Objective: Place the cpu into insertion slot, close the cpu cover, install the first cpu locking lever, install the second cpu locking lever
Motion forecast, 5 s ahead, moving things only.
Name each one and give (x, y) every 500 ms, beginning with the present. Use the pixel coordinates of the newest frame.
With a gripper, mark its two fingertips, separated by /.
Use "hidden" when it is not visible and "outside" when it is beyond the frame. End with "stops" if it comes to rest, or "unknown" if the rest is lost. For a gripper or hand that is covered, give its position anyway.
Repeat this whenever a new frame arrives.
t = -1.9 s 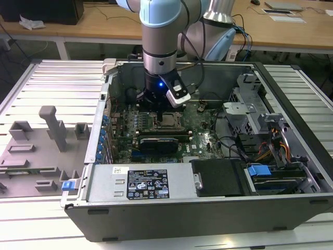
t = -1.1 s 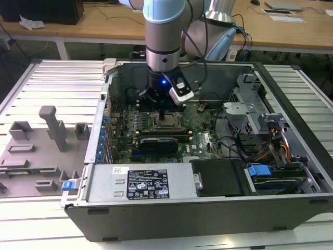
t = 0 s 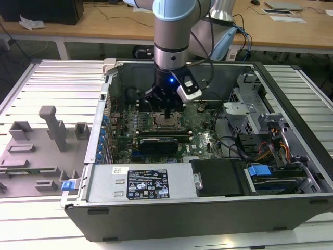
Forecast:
gripper: (167, 117)/(167, 117) (168, 112)/(168, 112) (168, 111)/(168, 111) (168, 111)/(168, 111) (168, 111)/(168, 111) (166, 111)/(166, 111) (165, 109)/(165, 109) (165, 107)/(165, 107) (162, 107)/(162, 107) (157, 106)/(157, 106) (151, 106)/(151, 106)

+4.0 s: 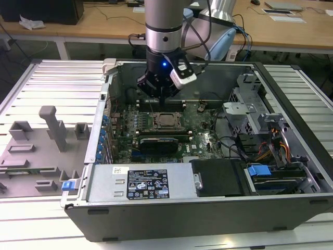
metal cpu locking lever: (151, 106) (151, 106) (151, 106) (151, 106) (151, 106) (152, 105) (153, 105) (158, 106) (164, 108) stops
gripper: (162, 107)/(162, 107) (157, 106)/(157, 106) (151, 106)/(151, 106) (146, 106)/(146, 106) (144, 103)/(144, 103) (144, 98)/(143, 98) (145, 98)/(145, 98) (152, 98)/(152, 98) (159, 98)/(159, 98) (166, 99)/(166, 99) (169, 99)/(169, 99)

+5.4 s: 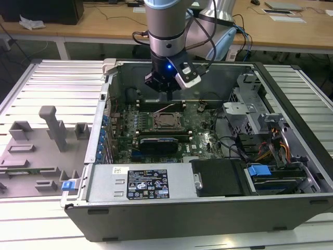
gripper: (169, 98)/(169, 98) (169, 100)/(169, 100) (169, 103)/(169, 103) (169, 104)/(169, 104) (169, 103)/(169, 103) (169, 104)/(169, 104) (169, 106)/(169, 106) (170, 107)/(170, 107) stops

